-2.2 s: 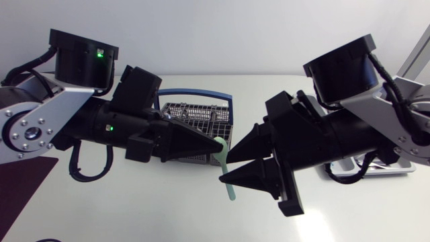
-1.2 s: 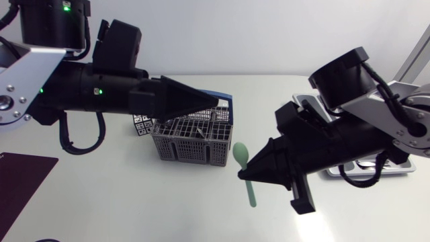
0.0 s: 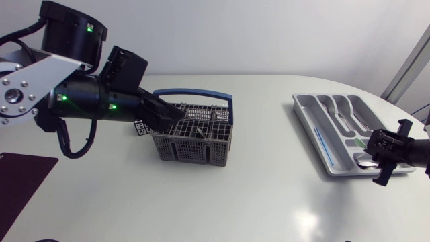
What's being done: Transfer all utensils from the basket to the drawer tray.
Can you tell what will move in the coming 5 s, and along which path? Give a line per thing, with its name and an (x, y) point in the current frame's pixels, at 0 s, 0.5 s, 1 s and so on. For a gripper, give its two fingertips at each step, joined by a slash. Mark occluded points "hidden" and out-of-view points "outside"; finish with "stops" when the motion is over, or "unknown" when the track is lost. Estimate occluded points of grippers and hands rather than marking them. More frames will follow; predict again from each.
green plastic spoon: (372, 151) (380, 159) (377, 165) stops
robot's left gripper: (171, 106)/(186, 115) (163, 110)/(177, 119) (148, 109)/(162, 117) (136, 116)/(150, 123) (137, 125)/(150, 132) (141, 130)/(152, 136) (150, 131)/(161, 138) (148, 128)/(159, 135) (143, 126)/(155, 134) stops
robot's right gripper: (363, 153)/(363, 153) (376, 161)/(378, 157) (385, 168)/(393, 147) (328, 153)/(340, 128) (251, 145)/(266, 122) (222, 148)/(238, 126) (203, 144)/(220, 124) (208, 137)/(222, 120) (211, 131)/(221, 120) (215, 130)/(218, 126) (213, 124)/(214, 123)

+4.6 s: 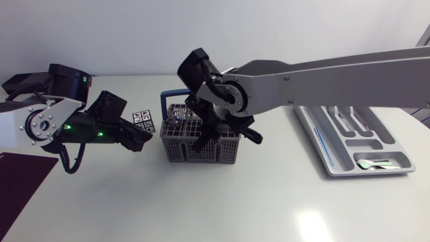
metal teaspoon: hidden hidden hidden (201, 134) (195, 151) (190, 168) (188, 174) (189, 173) (189, 169) (190, 138) (192, 111)
robot's left gripper: (141, 128)/(153, 136) (142, 126)/(154, 134) (150, 119)/(162, 130) (173, 124)/(182, 138) (188, 142)/(195, 161) (195, 170)/(198, 190) (195, 180)/(197, 190) (195, 184)/(196, 187) (195, 183)/(195, 183) (194, 137)/(194, 137) (198, 113)/(198, 113)
robot's right gripper: (215, 129)/(217, 127) (213, 120)/(214, 119) (217, 106)/(217, 105) (213, 106)/(213, 105) (196, 143)/(196, 141) (190, 159)/(190, 157) (189, 159)/(190, 158) (192, 166)/(193, 164) (190, 170)/(197, 153) (196, 130)/(213, 111) (183, 111)/(200, 99)

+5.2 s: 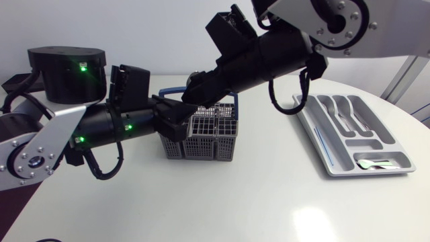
metal teaspoon: (193, 102) (194, 98) (194, 93) (208, 93) (260, 106) (321, 128) (370, 148) (376, 156) (376, 162) stops
robot's left gripper: (198, 106)/(198, 106) (199, 100)/(199, 100) (198, 98)/(200, 98) (190, 98)/(200, 103) (158, 97)/(172, 104) (162, 110)/(174, 117) (161, 113)/(173, 120) (161, 114)/(173, 121) (160, 114)/(172, 120) (150, 110)/(161, 116) (157, 110)/(168, 115)
robot's right gripper: (181, 101)/(197, 93) (184, 94)/(193, 91) (186, 92)/(187, 92) (197, 90)/(197, 90) (253, 108)/(253, 108) (323, 130)/(323, 130) (363, 149)/(363, 149) (378, 160)/(378, 160) (382, 169)/(382, 159) (356, 162)/(357, 143) (304, 154)/(307, 132)

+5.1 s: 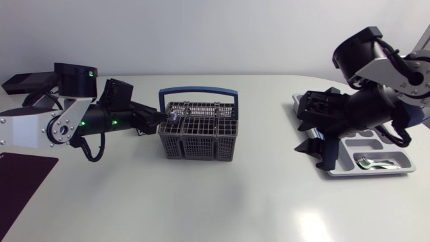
metal teaspoon: (176, 125) (176, 125) (182, 126) (192, 131) (203, 135) (207, 136) (207, 136) (207, 136) hidden hidden hidden
grey cutlery basket with blue handle: (198, 126) (198, 126) (204, 126) (213, 128) (223, 130) stops
robot's left gripper: (158, 109)/(169, 115) (138, 110)/(148, 113) (159, 128)/(168, 132) (188, 139)/(197, 148) (165, 126)/(175, 135) (166, 127)/(175, 136) (178, 125)/(188, 134) (198, 127)/(208, 134) (202, 120)/(212, 125) (209, 122)/(211, 123) (209, 113)/(209, 113)
robot's right gripper: (296, 153)/(300, 132) (256, 145)/(265, 127) (228, 138)/(242, 124) (216, 128)/(234, 120) (199, 140)/(217, 128) (199, 135)/(218, 124) (201, 123)/(222, 114) (236, 114)/(266, 108) (240, 125)/(270, 119) (240, 128)/(270, 122) (242, 132)/(272, 125)

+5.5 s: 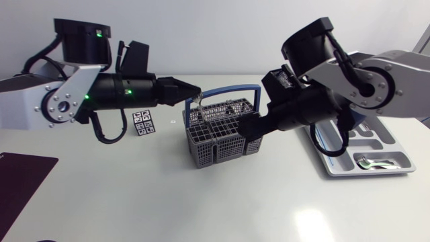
metal teaspoon: (203, 114) (211, 133) (217, 150) (218, 156) (219, 158) (251, 145) (296, 138) (351, 143) (380, 150) (382, 157) (380, 159)
robot's left gripper: (202, 89)/(202, 89) (206, 103)/(206, 103) (219, 134)/(219, 134) (219, 138)/(220, 138) (219, 137)/(219, 137) (209, 120)/(215, 127) (181, 96)/(194, 100) (163, 98)/(179, 103) (159, 102)/(175, 107) (153, 106)/(170, 112) (155, 123)/(172, 128)
robot's right gripper: (237, 133)/(265, 123) (235, 144)/(256, 122) (215, 169)/(227, 138) (212, 163)/(217, 149) (212, 162)/(213, 160) (224, 165)/(224, 164) (301, 140)/(301, 139) (356, 143)/(356, 142) (375, 155)/(375, 155) (382, 164)/(388, 149) (349, 150)/(361, 129)

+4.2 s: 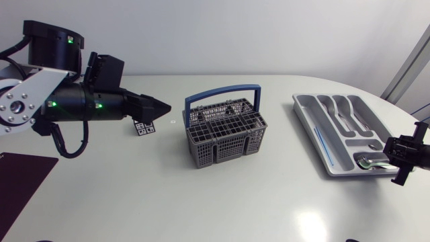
grey cutlery basket with blue handle: (226, 128) (226, 128) (226, 128) (224, 128) (214, 128) (202, 126) stops
robot's left gripper: (156, 103)/(172, 108) (153, 112)/(170, 117) (160, 128)/(176, 134) (170, 138)/(185, 145) (170, 140)/(185, 147) (153, 134)/(168, 139) (153, 133)/(168, 139) (162, 134)/(177, 142) (166, 136)/(181, 144) (137, 111)/(156, 118) (105, 108)/(132, 116)
robot's right gripper: (383, 154)/(385, 149) (380, 162)/(389, 142) (319, 146)/(333, 125) (275, 125)/(284, 117) (254, 134)/(260, 127) (241, 139)/(248, 132) (242, 138)/(249, 131) (244, 134)/(251, 126) (245, 135)/(253, 127) (253, 135)/(269, 119) (286, 127)/(313, 106)

